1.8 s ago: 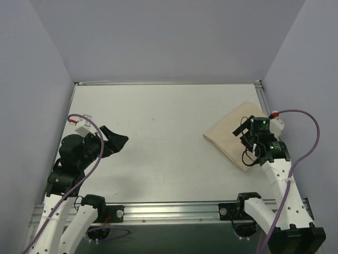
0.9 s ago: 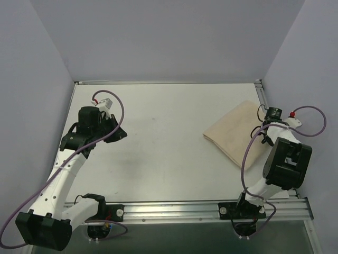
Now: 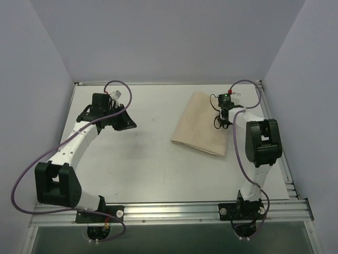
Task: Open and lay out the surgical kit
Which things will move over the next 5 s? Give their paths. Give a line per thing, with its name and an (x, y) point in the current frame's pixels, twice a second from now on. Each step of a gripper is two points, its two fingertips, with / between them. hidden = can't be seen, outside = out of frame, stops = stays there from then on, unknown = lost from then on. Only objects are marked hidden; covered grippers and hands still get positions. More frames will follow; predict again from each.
beige cloth-wrapped surgical kit: (202, 125) (172, 125) (166, 126) (165, 130) (166, 131) (165, 130) (165, 130) (164, 130) (164, 130) (159, 128) (147, 128)
robot's left gripper: (135, 126)/(137, 125) (146, 113)/(147, 112) (146, 117)/(146, 117) (145, 129)/(145, 129) (131, 123)/(138, 121) (138, 125)/(145, 124) (156, 130)/(168, 131) (170, 133)/(185, 137) (174, 134)/(187, 139) (159, 123)/(160, 123) (97, 133)/(113, 124)
robot's right gripper: (226, 122)/(226, 122) (193, 122)/(193, 122) (187, 120)/(187, 120) (184, 124)/(184, 124) (199, 132)/(210, 136) (189, 145)/(193, 147) (184, 134)/(184, 134) (184, 130)/(184, 130) (183, 130)/(183, 130) (183, 108)/(192, 115) (164, 119)/(175, 120)

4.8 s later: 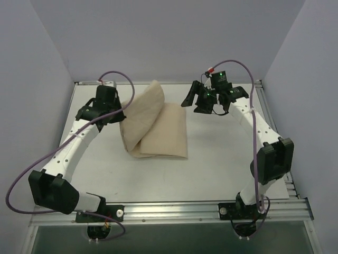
beige cloth-wrapped surgical kit: (154, 125) (140, 131) (138, 132) (138, 132) (138, 132) (145, 132) (153, 132) (161, 132) stops
robot's left gripper: (123, 117)/(124, 117) (94, 136)/(110, 126) (100, 139)/(116, 130) (101, 136)/(117, 127) (103, 135)/(118, 126) (105, 134)/(120, 125) (104, 136)/(119, 127) (106, 139)/(122, 131) (110, 134)/(126, 127) (116, 136)/(132, 130) (116, 134)/(132, 128)
robot's right gripper: (182, 107)/(193, 111) (148, 123)/(159, 122) (138, 129)/(148, 126) (143, 128)/(146, 127) (142, 130)/(148, 128) (145, 128)/(145, 128) (156, 124)/(156, 124) (219, 115)/(229, 115) (191, 125)/(201, 124) (193, 131)/(200, 130) (198, 131)/(199, 131)

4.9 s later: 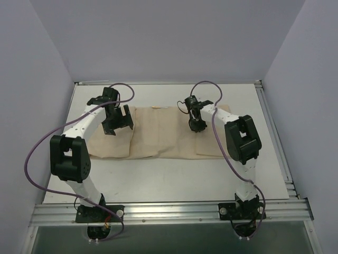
beige cloth-wrapped surgical kit: (161, 132) (167, 133) (174, 133) (181, 133) (181, 133) (174, 133) (166, 133) (166, 133) (168, 133) stops
robot's left gripper: (116, 134)/(132, 128) (116, 134)/(132, 129) (116, 133)/(132, 128) (120, 132)/(137, 129) (119, 134)/(132, 134) (103, 127)/(103, 127) (53, 127)/(71, 120) (91, 129)/(108, 124) (107, 136)/(122, 130) (115, 138)/(128, 131) (99, 107)/(114, 101)
robot's right gripper: (197, 131)/(199, 131) (207, 126)/(207, 126) (262, 129)/(271, 131) (237, 111)/(250, 114) (230, 116)/(244, 118) (216, 113)/(230, 115) (195, 115)/(208, 116) (215, 115)/(228, 118) (220, 124)/(232, 127) (229, 123)/(242, 127) (232, 116)/(242, 120)

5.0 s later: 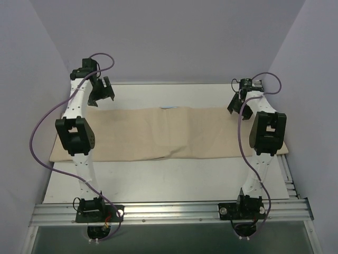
robot's left gripper: (98, 106)/(113, 100) (101, 116)/(116, 110) (102, 115)/(117, 109) (103, 113)/(117, 106) (103, 114)/(118, 107) (97, 116)/(112, 108) (82, 118)/(97, 111) (79, 123)/(95, 116) (76, 117)/(88, 111) (71, 120)/(81, 113) (75, 113)/(84, 104)
robot's right gripper: (233, 114)/(242, 119) (255, 90)/(261, 95) (253, 101)/(259, 105) (253, 107)/(256, 109) (255, 108)/(255, 108) (255, 108)/(255, 108) (242, 133)/(242, 133) (242, 137)/(242, 137) (239, 132)/(239, 132) (224, 129)/(224, 129) (225, 129)/(225, 129)

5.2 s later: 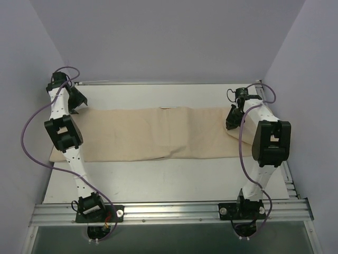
robot's left gripper: (78, 113)/(86, 105) (81, 116)/(90, 107) (78, 113)/(87, 104) (81, 112)/(89, 104) (86, 113)/(94, 107) (87, 116)/(94, 110) (89, 115)/(95, 110) (89, 114)/(95, 109) (92, 111)/(96, 107) (92, 115)/(98, 110) (91, 116)/(97, 111)

